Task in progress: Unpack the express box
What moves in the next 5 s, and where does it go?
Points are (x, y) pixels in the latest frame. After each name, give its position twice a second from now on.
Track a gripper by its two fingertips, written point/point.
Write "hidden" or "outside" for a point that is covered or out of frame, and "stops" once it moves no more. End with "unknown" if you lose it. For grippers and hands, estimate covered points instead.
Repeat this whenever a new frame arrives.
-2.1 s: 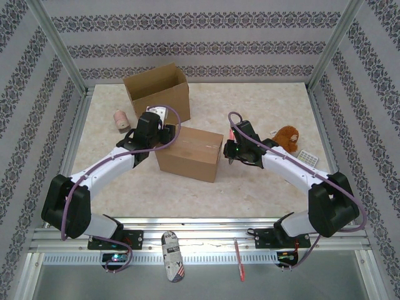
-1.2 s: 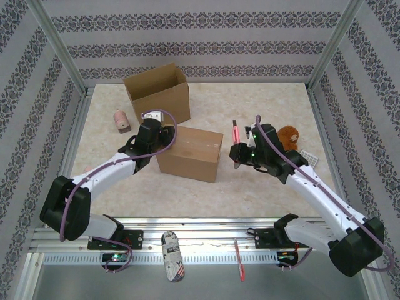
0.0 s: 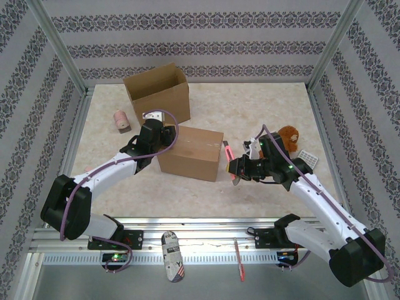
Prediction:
pink utility knife: (231, 163) (231, 164) (230, 163) (229, 163) (228, 164) (227, 166) (227, 168) (226, 172) (225, 175) (228, 176) (235, 177)
robot's right gripper: (227, 170)/(228, 171) (227, 171)/(229, 172) (226, 170)/(228, 171) (224, 171)/(225, 172) (223, 171)/(225, 172) (221, 174)/(223, 175) (221, 175)/(222, 176) (220, 179)/(221, 181) (219, 182)/(221, 183) (219, 185)/(221, 186) (232, 181)/(234, 183)

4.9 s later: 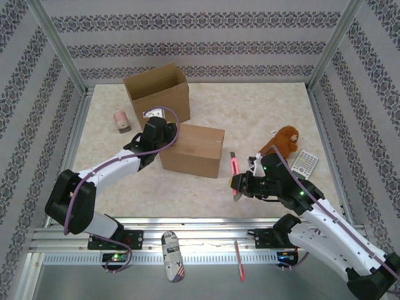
robot's left gripper: (164, 131)/(173, 130) (161, 129)/(173, 128) (154, 131)/(172, 131) (144, 125)/(167, 125) (141, 132)/(165, 133) (152, 163)/(153, 163) (164, 174)/(164, 174) (169, 169)/(169, 169) (164, 156)/(164, 156) (163, 149)/(163, 149) (149, 155)/(163, 150)
robot's right gripper: (229, 184)/(231, 185) (233, 177)/(235, 178) (230, 180)/(231, 182) (228, 182)/(230, 183) (225, 179)/(232, 183) (228, 176)/(241, 184) (230, 143)/(247, 148) (213, 130)/(228, 130) (201, 136)/(215, 135) (195, 153)/(209, 151) (195, 154)/(209, 153)

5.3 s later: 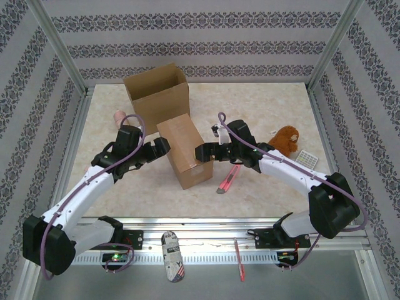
taped cardboard express box: (185, 151) (185, 151) (186, 151) (187, 150) (188, 149) (189, 148) (190, 148) (190, 147) (191, 146) stops
robot's left gripper: (150, 155)/(167, 147) (161, 151)/(176, 140) (165, 148)/(179, 138) (168, 147)/(179, 138) (169, 145)/(180, 136) (171, 144)/(181, 136) (171, 143)/(181, 135) stops
robot's right gripper: (195, 153)/(209, 152) (194, 151)/(208, 150) (193, 150)/(207, 150) (193, 148)/(208, 147) (191, 143)/(209, 137) (188, 145)/(206, 137) (191, 142)/(206, 136) (191, 141)/(207, 135) (192, 140)/(209, 133) (193, 139)/(210, 132) (195, 137)/(211, 131)

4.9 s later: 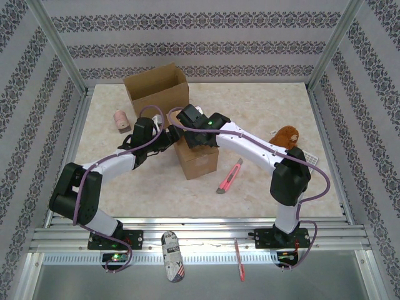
taped cardboard express box: (192, 144) (193, 143) (195, 143) (196, 142) (197, 142) (197, 145) (196, 148) (196, 147) (197, 147) (188, 155) (190, 153)
robot's left gripper: (173, 141)/(184, 133) (174, 142)/(184, 135) (174, 142)/(185, 135) (175, 143)/(186, 136) (175, 144)/(186, 136) (172, 143)/(186, 135) (166, 144)/(183, 136) (162, 143)/(180, 136) (159, 137)/(178, 132) (165, 138)/(186, 136) (169, 148)/(189, 146)
robot's right gripper: (195, 138)/(211, 131) (198, 135)/(213, 128) (199, 133)/(214, 125) (203, 128)/(218, 118) (218, 110)/(236, 101) (207, 117)/(227, 107) (202, 125)/(219, 116) (205, 125)/(212, 122) (210, 126)/(210, 126) (206, 138)/(206, 138) (206, 139)/(206, 139)

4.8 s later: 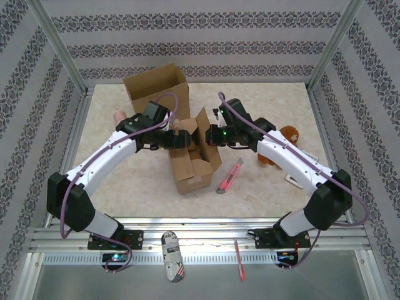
robot's left gripper: (167, 144)/(187, 143) (168, 141)/(188, 140) (160, 127)/(184, 131) (161, 135)/(184, 144) (157, 138)/(170, 142) (170, 152)/(176, 154) (168, 153)/(171, 153) (157, 148)/(176, 149) (160, 116)/(177, 121) (169, 120)/(184, 133) (176, 129)/(187, 146)

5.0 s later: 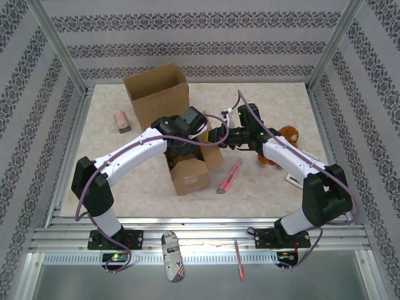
taped cardboard express box: (186, 156) (186, 156) (186, 156) (186, 156) (188, 151) (187, 144) (182, 142) stops
robot's left gripper: (176, 128)/(187, 146) (171, 128)/(181, 145) (172, 126)/(178, 136) (174, 125)/(175, 127) (171, 120)/(171, 121) (167, 122)/(168, 123) (160, 122)/(160, 122) (162, 121)/(162, 122) stops
robot's right gripper: (205, 139)/(205, 139) (205, 139)/(205, 139) (205, 140)/(205, 140) (205, 140)/(205, 140) (207, 135)/(207, 135) (207, 134)/(208, 134) (207, 132)/(213, 130) (205, 141)/(208, 136) (197, 147)/(197, 147) (184, 153)/(184, 153) (184, 149)/(184, 149)

